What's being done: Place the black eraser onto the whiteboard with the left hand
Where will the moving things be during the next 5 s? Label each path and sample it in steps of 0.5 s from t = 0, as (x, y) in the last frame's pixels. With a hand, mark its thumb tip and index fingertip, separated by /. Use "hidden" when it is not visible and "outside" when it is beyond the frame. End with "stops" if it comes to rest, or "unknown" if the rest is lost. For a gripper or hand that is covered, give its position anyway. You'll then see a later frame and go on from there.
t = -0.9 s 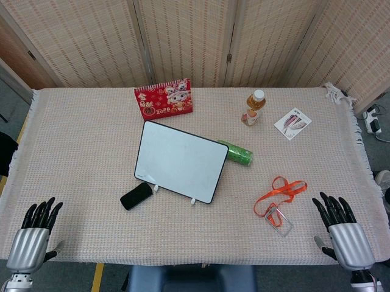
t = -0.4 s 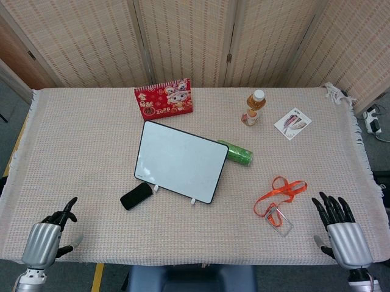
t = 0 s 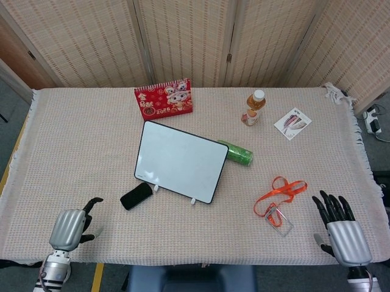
black eraser: (136, 196) (136, 196) (136, 196) (136, 195) (135, 195) (134, 193) (134, 192) (135, 190) (125, 187) (131, 177) (154, 167)
left robot hand: (102, 228)/(102, 200) (130, 222)/(132, 189) (137, 216)/(140, 184) (135, 212)/(136, 183) (132, 207)/(132, 182) (131, 204)/(131, 180) (131, 203)/(131, 182) (130, 201)/(130, 182) (120, 198)/(120, 180) (127, 187)/(125, 169) (150, 178)/(145, 159)

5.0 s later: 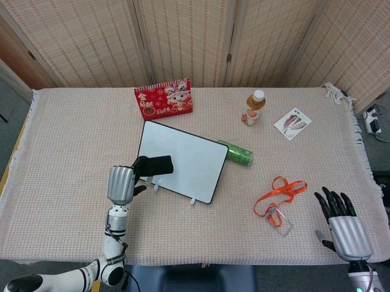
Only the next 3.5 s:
black eraser: (156, 166) (179, 165) (181, 167) (181, 167) stops
left robot hand: (152, 177)/(147, 158) (174, 176)/(172, 157) (173, 176)/(175, 158) (174, 177)/(177, 158) (177, 180)/(177, 157) (175, 181)/(175, 157) (171, 184)/(172, 159) (124, 205)/(126, 177)

